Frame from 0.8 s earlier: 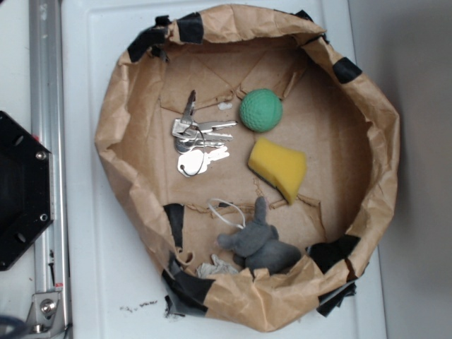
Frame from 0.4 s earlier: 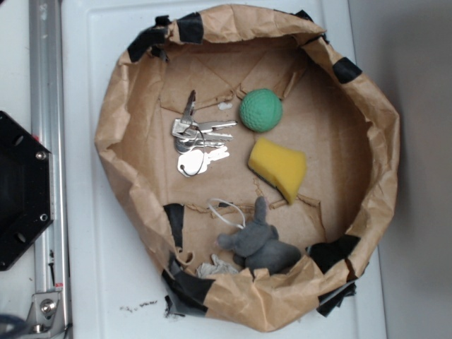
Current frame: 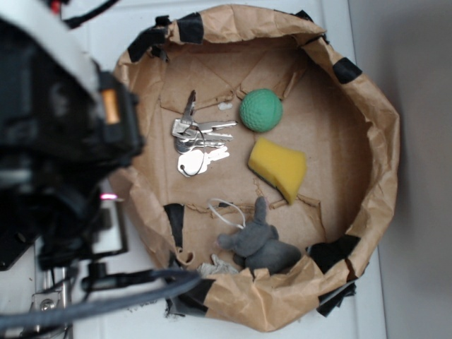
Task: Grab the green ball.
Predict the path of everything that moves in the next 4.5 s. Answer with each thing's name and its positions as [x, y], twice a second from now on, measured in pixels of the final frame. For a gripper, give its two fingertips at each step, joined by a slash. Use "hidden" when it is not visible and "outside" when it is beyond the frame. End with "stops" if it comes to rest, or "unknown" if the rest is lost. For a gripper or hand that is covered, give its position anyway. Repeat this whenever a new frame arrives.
yellow sponge: [278, 168] [278, 168] [278, 168] [278, 168] [278, 168] [278, 168] [278, 170] [279, 179] [280, 184] [280, 185]
robot's right gripper: [85, 106]/[103, 215] [214, 77]/[233, 159] [231, 84]/[233, 164] [234, 83]/[236, 163] [273, 78]/[272, 147] [272, 44]/[245, 108] [277, 61]/[248, 118] [268, 112]/[249, 151] [275, 146]/[258, 184] [248, 141]/[237, 187]

